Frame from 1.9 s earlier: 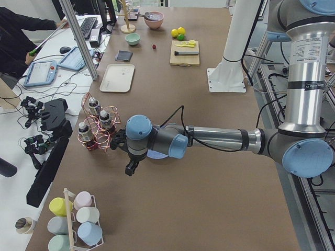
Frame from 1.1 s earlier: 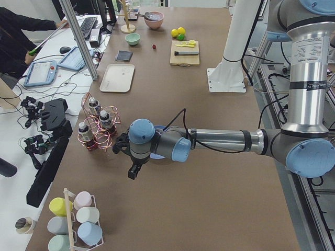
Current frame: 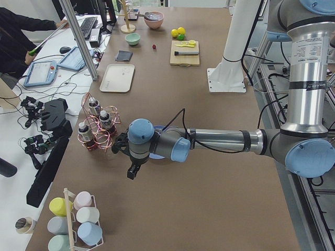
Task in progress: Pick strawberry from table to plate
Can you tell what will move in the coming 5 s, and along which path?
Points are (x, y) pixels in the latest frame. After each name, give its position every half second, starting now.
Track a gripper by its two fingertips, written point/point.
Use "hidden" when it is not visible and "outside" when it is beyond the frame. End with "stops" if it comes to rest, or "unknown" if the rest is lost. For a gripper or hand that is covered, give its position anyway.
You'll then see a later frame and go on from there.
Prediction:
robot's left gripper: (134, 175)/(143, 159) (134, 175)/(144, 159) (135, 177)/(145, 160) (136, 178)/(146, 161) (136, 176)/(145, 159) (137, 165)/(143, 149) (143, 157)/(146, 142) (146, 162)/(149, 147) (149, 163)/(152, 151) (150, 162)/(151, 155) (152, 157)/(152, 157)
robot's right gripper: (163, 6)/(162, 2) (163, 6)/(162, 2) (163, 6)/(162, 2) (162, 6)/(162, 2) (162, 6)/(161, 2) (161, 6)/(160, 1) (158, 6)/(158, 2) (155, 8)/(155, 4) (154, 9)/(154, 5) stops

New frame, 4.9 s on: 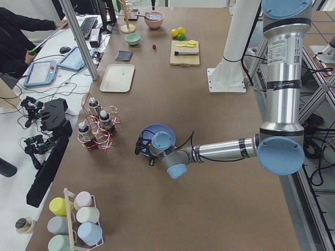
blue plate: (157, 141) (155, 125) (152, 110) (154, 95) (160, 82) (165, 71) (169, 71) (172, 73) (175, 76) stops
robot's left gripper: (151, 158)/(151, 157) (155, 151)/(156, 150) (153, 131)/(153, 131) (147, 110)/(147, 109) (156, 93)/(156, 93) (168, 83)/(168, 83) (171, 82)/(171, 82) (173, 84)/(173, 83) (177, 87)/(177, 86) (175, 87)/(174, 83) (174, 88)/(173, 78)
robot's right gripper: (154, 11)/(154, 7) (154, 11)/(154, 7) (153, 13)/(153, 9) (151, 18)/(152, 14) (151, 27)/(152, 23) (152, 34)/(153, 30) (154, 41)/(155, 36) (154, 45)/(154, 40) (154, 47)/(155, 41) stops

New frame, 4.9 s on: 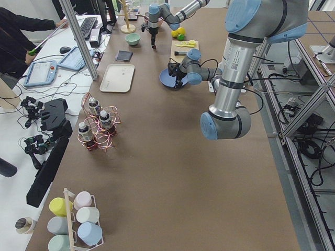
red strawberry: (154, 47) (154, 47) (154, 46) (153, 43) (152, 40) hidden hidden (173, 67) (178, 72) (175, 74) (171, 76)
robot's left gripper: (174, 88)/(173, 78) (173, 88)/(171, 77) (172, 88)/(171, 77) (173, 87)/(171, 76) (165, 87)/(165, 77) (153, 89)/(154, 78) (148, 99)/(151, 89) (137, 115)/(143, 104) (121, 132)/(131, 121) (123, 149)/(134, 136) (125, 151)/(136, 138)
robot's right gripper: (153, 48)/(154, 43) (153, 49)/(154, 44) (153, 48)/(153, 46) (152, 44)/(152, 43) (151, 40)/(151, 39) (154, 47)/(154, 45) (161, 58)/(162, 56) (172, 68)/(172, 66) (176, 74)/(176, 72) (169, 78)/(170, 76) (169, 77)/(169, 75)

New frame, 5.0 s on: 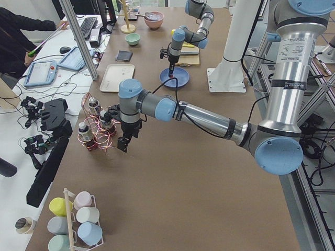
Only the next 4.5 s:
robot's left gripper: (125, 151)/(136, 138) (125, 151)/(135, 138) (125, 151)/(135, 139) (124, 151)/(135, 139) (125, 151)/(135, 139) (125, 156)/(135, 143) (129, 164)/(139, 149) (133, 170)/(142, 155) (140, 178)/(148, 162) (141, 180)/(149, 163)
robot's right gripper: (169, 77)/(169, 75) (172, 75)/(173, 73) (173, 76)/(173, 74) (171, 75)/(172, 69) (166, 55)/(168, 49) (161, 31)/(161, 24) (162, 12)/(161, 7) (162, 7)/(162, 3) stops

